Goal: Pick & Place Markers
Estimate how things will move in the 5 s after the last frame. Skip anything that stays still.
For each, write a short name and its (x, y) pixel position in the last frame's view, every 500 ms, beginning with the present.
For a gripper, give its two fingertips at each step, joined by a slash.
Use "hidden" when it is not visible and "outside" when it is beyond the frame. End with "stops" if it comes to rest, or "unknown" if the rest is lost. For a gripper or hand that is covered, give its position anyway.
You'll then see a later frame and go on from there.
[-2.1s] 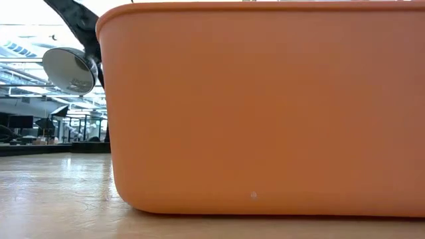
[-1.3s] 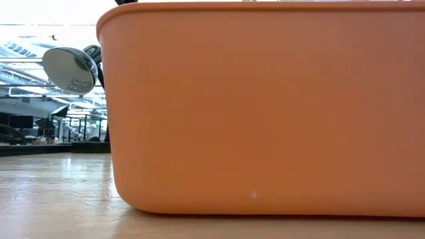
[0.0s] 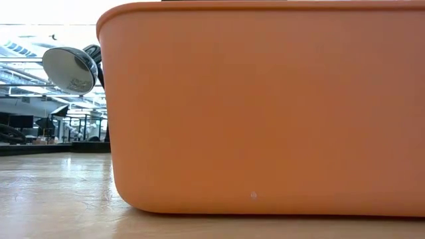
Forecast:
robot's left gripper: (298, 27)/(307, 10) outside (171, 43)/(174, 46) (141, 103)/(146, 110) (164, 140)/(169, 142) (160, 149)/(165, 150) (162, 153)/(165, 155) (160, 157)/(161, 158) (152, 137)/(152, 137) (158, 23)/(158, 20) outside

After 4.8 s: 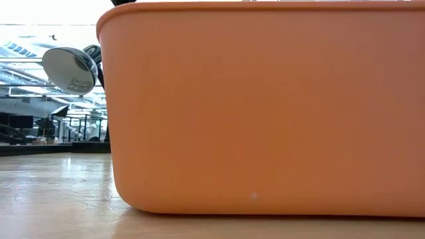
robot's left gripper: outside outside (149, 40)/(134, 27) outside (101, 11)/outside (95, 14)/(83, 4) (98, 27)/(90, 19) (104, 49)/(97, 42) (105, 56)/(98, 50) stops

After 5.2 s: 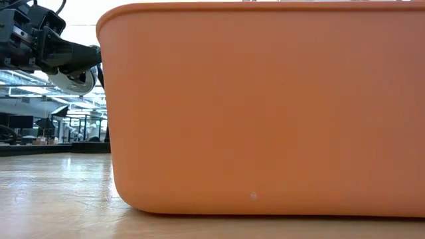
robot's right gripper: (327, 77)/(327, 77) (330, 69)/(329, 69) (334, 59)/(333, 60) stops

